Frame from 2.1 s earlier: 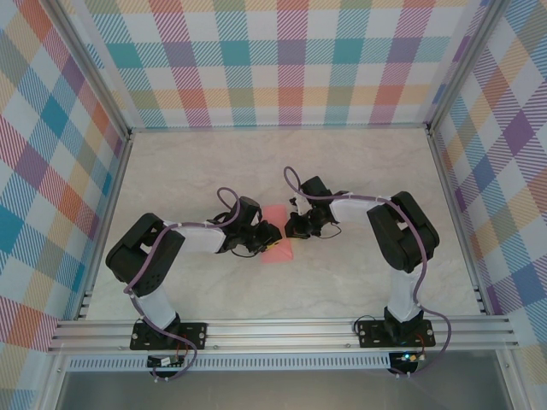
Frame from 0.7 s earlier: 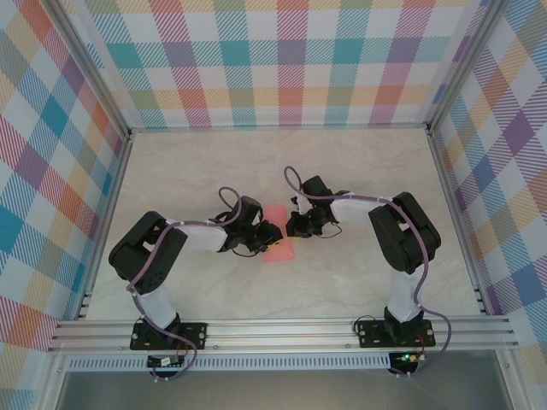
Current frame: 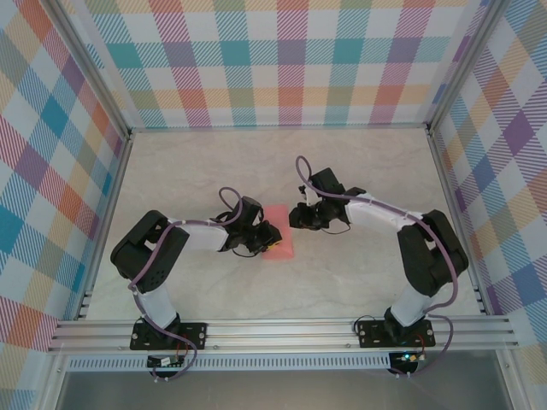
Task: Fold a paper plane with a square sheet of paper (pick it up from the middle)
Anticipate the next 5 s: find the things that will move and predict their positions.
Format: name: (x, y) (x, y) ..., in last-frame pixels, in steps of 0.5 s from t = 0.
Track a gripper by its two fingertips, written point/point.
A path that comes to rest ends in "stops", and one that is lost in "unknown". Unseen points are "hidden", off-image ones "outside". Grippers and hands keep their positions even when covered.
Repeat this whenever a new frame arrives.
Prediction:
robot's left gripper: (278, 243)/(281, 240) (278, 243)/(280, 241) (277, 243)/(280, 241) (276, 243)/(278, 241) (276, 243)/(278, 241) (275, 243)/(278, 241) (272, 242)/(274, 240) (266, 238)/(269, 236) (259, 231)/(262, 230) (270, 233)/(273, 231) (265, 236)/(267, 235)
robot's right gripper: (290, 224)/(296, 225) (288, 244)/(291, 244) (287, 253)/(289, 254) (287, 252)/(290, 253) (284, 250)/(287, 250) (284, 255)/(287, 255) stops

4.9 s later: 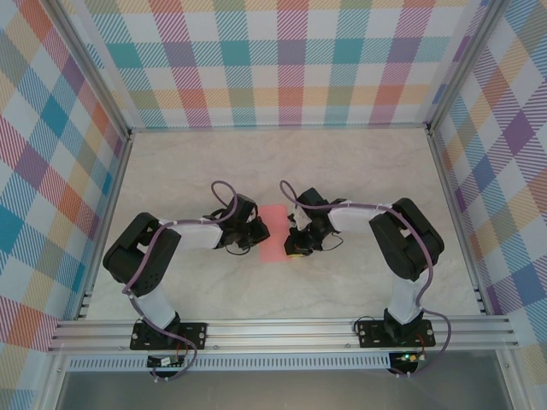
pink paper sheet: (273, 233) (273, 233) (273, 233) (274, 233) (275, 233) (275, 232) (275, 232) (276, 231) (276, 231) (268, 225) (228, 211)
robot's left gripper: (265, 237)/(267, 236) (266, 236)/(267, 235) (265, 236)/(267, 236) (266, 236)/(267, 236) (267, 236)/(270, 234) (265, 236)/(271, 232) (266, 241)/(274, 235) (267, 241)/(275, 235) (271, 236)/(276, 232) (266, 228)/(266, 228) (221, 208)/(222, 208)
robot's right gripper: (287, 255)/(289, 255) (276, 241)/(278, 241) (274, 248)/(276, 249) (282, 259)/(284, 259) (292, 253)/(294, 253) (285, 238)/(288, 238) (286, 238)/(289, 238) (285, 235)/(290, 236) (287, 232)/(291, 233) (294, 221)/(313, 224) (308, 215)/(336, 217)

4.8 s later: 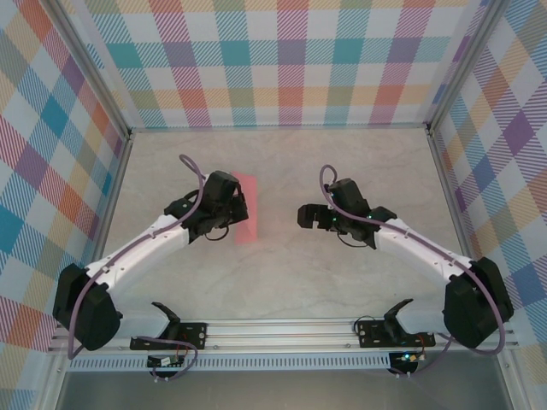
pink paper sheet: (244, 208) (203, 215) (243, 220) (262, 224) (277, 228) (277, 229) (277, 229) (277, 228) (278, 229) (277, 234) (277, 236)
robot's left gripper: (242, 209)/(242, 209) (220, 212)/(221, 212) (260, 225)/(261, 225) (280, 228)/(289, 230) (263, 211)/(280, 210) (261, 222)/(269, 220) (265, 216)/(272, 213) (265, 215)/(271, 212) (265, 215)/(272, 212) (267, 219)/(273, 217) (266, 225)/(270, 224)
robot's right gripper: (302, 216)/(330, 218) (317, 215)/(346, 219) (329, 218)/(358, 228) (345, 223)/(372, 238) (309, 232)/(333, 244) (290, 242)/(308, 252) (283, 247)/(297, 256) (283, 249)/(290, 254) (286, 251)/(287, 251) (293, 256)/(293, 256) (288, 250)/(292, 252)

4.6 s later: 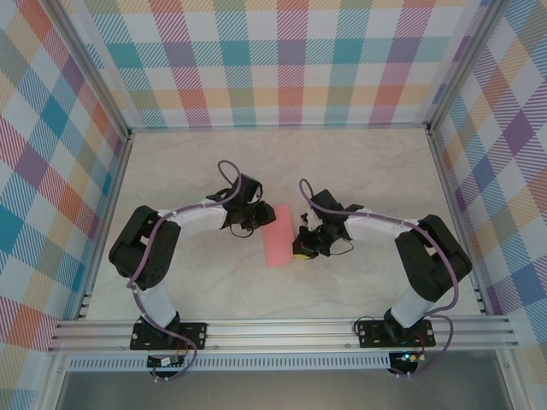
robot's right gripper: (293, 255)/(293, 255) (288, 249)/(291, 251) (289, 253)/(293, 255) (288, 253)/(290, 254) (280, 243)/(281, 244) (277, 241)/(277, 242) (272, 239)/(273, 239) (269, 241)/(271, 242) stops

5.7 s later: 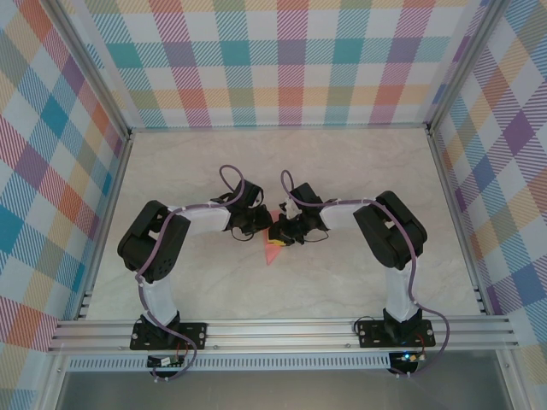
robot's left gripper: (267, 224)/(270, 223) (255, 218)/(260, 216) (239, 229)/(244, 226) (256, 238)/(260, 236) (269, 252)/(272, 251) (269, 254)/(271, 253) (272, 247)/(275, 246) (271, 255)/(276, 253) (269, 255)/(273, 254) stops
robot's right gripper: (267, 241)/(269, 242) (267, 241)/(269, 242) (263, 238)/(270, 241) (268, 240)/(270, 241) (269, 239)/(271, 240) (269, 239)/(271, 240) (270, 239)/(272, 240) (270, 239)/(272, 239) (270, 239)/(272, 239) (275, 235)/(277, 236) (286, 241)/(286, 241)

